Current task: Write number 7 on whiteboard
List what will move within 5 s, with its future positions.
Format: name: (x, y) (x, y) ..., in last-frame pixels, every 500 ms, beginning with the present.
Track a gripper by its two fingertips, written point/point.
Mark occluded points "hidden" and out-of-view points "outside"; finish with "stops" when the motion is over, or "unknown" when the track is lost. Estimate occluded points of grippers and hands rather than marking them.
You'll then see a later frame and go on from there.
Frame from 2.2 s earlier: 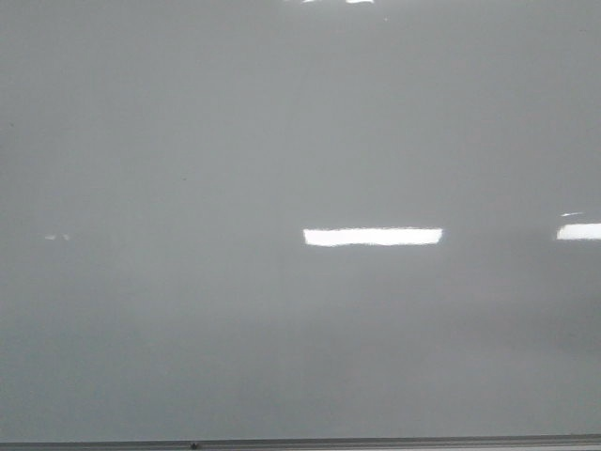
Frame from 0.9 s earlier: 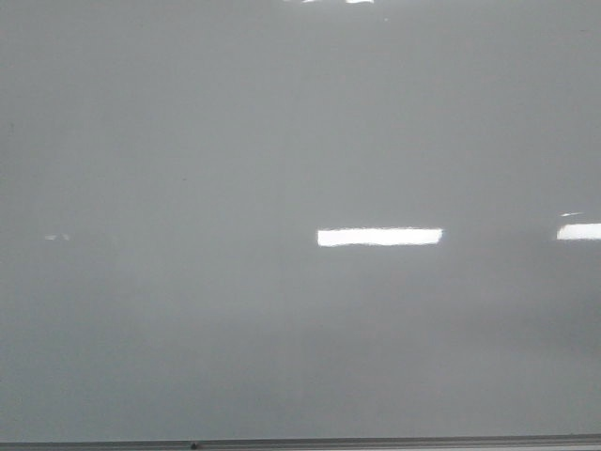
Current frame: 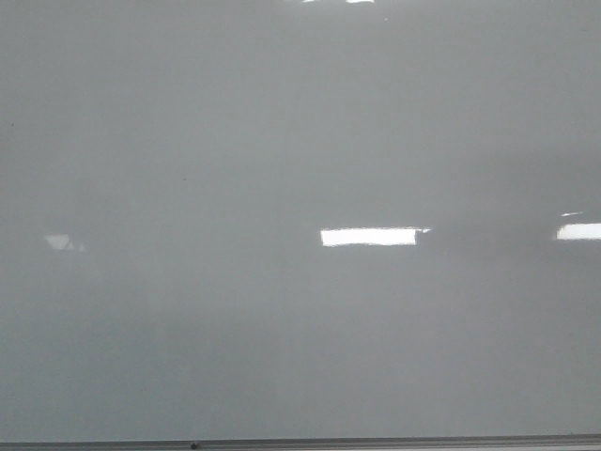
whiteboard marker with taped red piece: hidden hidden hidden hidden hidden hidden hidden hidden hidden (85, 50) (100, 55)
left gripper: outside outside outside outside outside outside outside outside outside (114, 123)/(130, 90) (131, 136)/(150, 101)

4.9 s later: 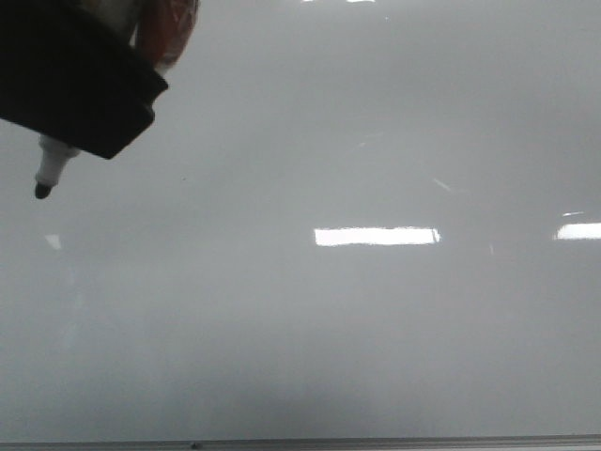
whiteboard marker with taped red piece: (100, 54) (98, 58) (183, 67) (340, 80) (377, 88) (281, 80) (253, 103) (282, 137) (265, 227) (178, 86) (105, 90)
left gripper: (131, 135)/(150, 101) (130, 139)/(149, 105) (84, 102)/(98, 68) (23, 45)/(30, 15) outside outside outside outside outside outside outside
right gripper: outside outside outside (388, 45)/(364, 25) (417, 65)/(399, 42) (308, 55)/(296, 37) (273, 83)/(262, 65) (302, 114)/(290, 96) (281, 200)/(268, 182) (209, 48)/(188, 27) (150, 45)/(114, 21)

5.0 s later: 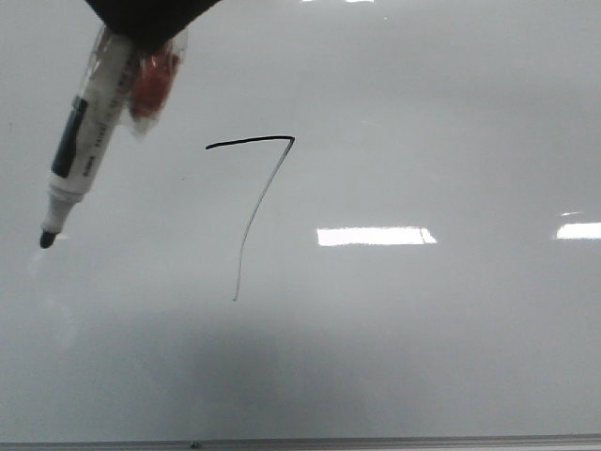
whiteboard marker with taped red piece: (105, 90) (71, 83) (36, 76) (15, 71) hidden hidden hidden hidden hidden hidden hidden
right gripper: (150, 45)/(115, 21) (121, 35)/(88, 13) (93, 25)/(61, 5) (75, 19)/(45, 0) outside outside outside outside outside outside outside

